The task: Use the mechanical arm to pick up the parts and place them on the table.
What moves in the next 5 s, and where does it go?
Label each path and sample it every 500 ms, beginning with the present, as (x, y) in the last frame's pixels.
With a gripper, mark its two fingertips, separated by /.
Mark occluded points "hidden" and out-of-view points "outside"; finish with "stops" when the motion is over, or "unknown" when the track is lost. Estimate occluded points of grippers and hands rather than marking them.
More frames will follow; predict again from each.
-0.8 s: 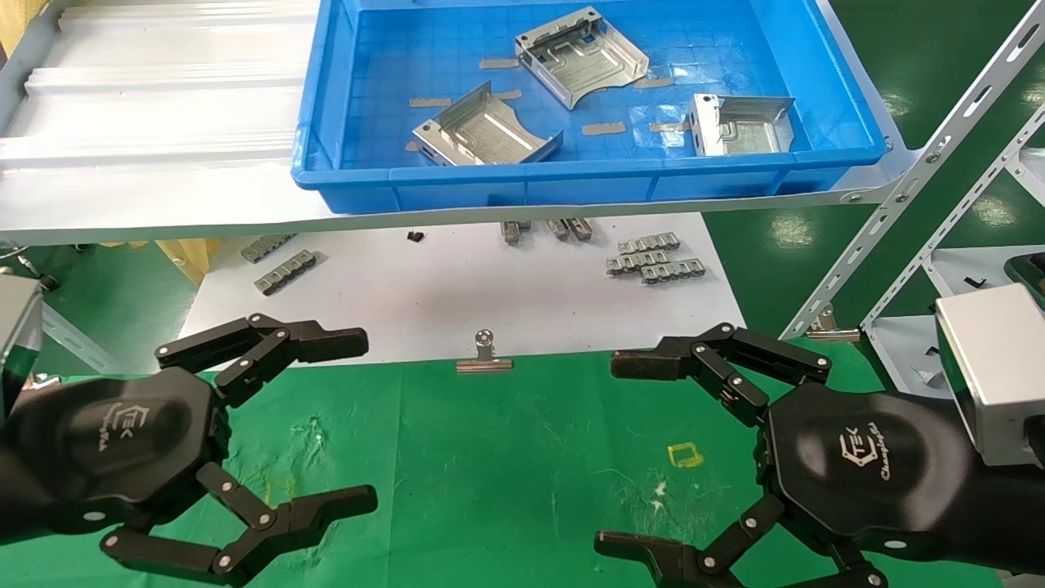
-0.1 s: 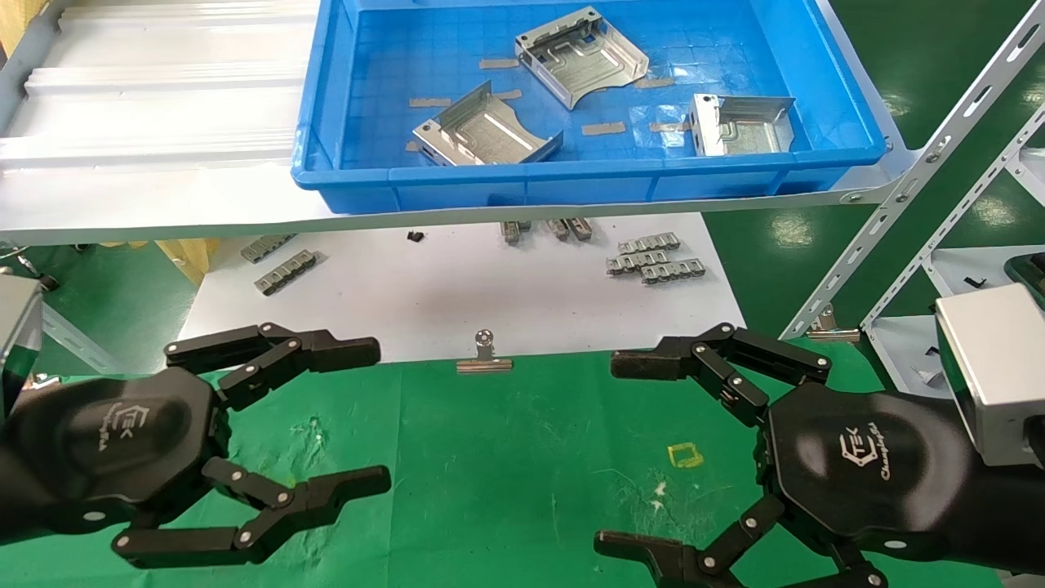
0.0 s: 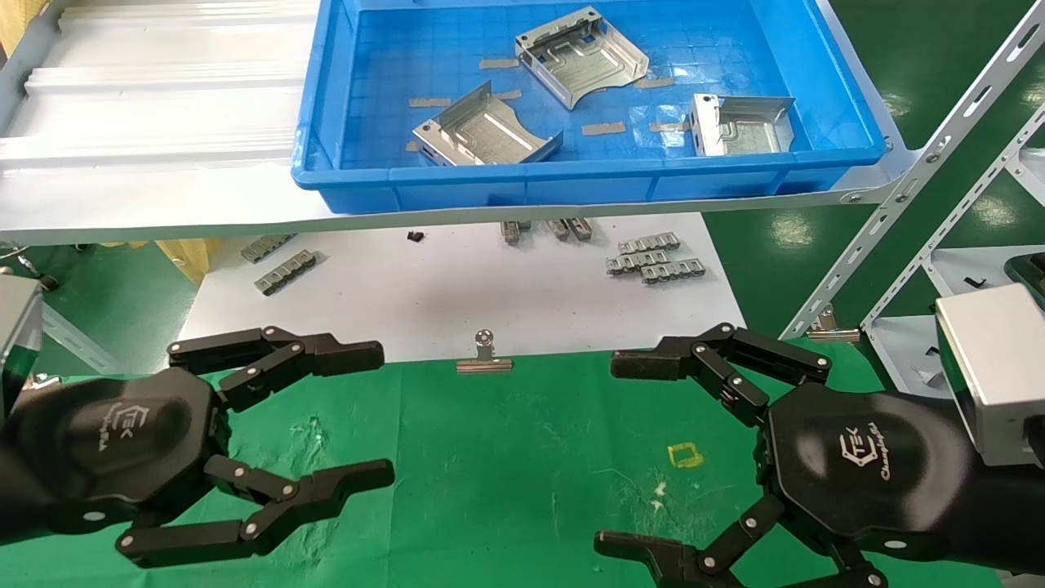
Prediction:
silver sheet-metal bracket: (581, 57) (581, 57) (581, 57) (581, 57) (581, 57) (578, 56) (573, 49) hidden (594, 245) (681, 488) (684, 465)
left gripper: (382, 354)/(392, 472) (390, 378)/(396, 439) (397, 398)/(399, 413) (397, 399)/(398, 412) (397, 399)/(398, 412) (397, 399)/(398, 412) (397, 399)/(398, 412) (397, 392)/(402, 420) (390, 366)/(398, 454) (372, 346)/(384, 487) (370, 344)/(380, 491)
right gripper: (612, 364)/(596, 542) (558, 190)/(560, 279) (511, 65)/(526, 81) (509, 82)/(522, 96) (514, 73)/(526, 87) (522, 62)/(534, 80) (527, 65)/(534, 75) (539, 0)/(547, 3) (588, 309)/(589, 319) (694, 550)/(696, 560) (693, 516)/(694, 525)

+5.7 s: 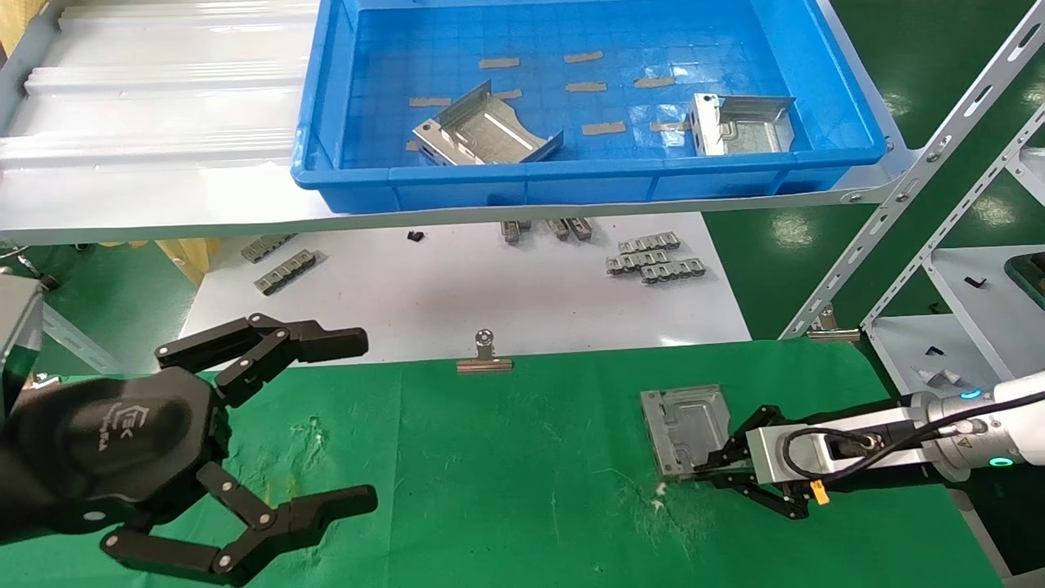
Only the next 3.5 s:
right gripper: (692, 467)/(692, 475) (678, 413)/(679, 462) (665, 359)/(666, 449) (640, 355)/(637, 460) (614, 358)/(604, 474) (605, 353)/(591, 485) (606, 358)/(590, 516) (611, 365)/(595, 542)

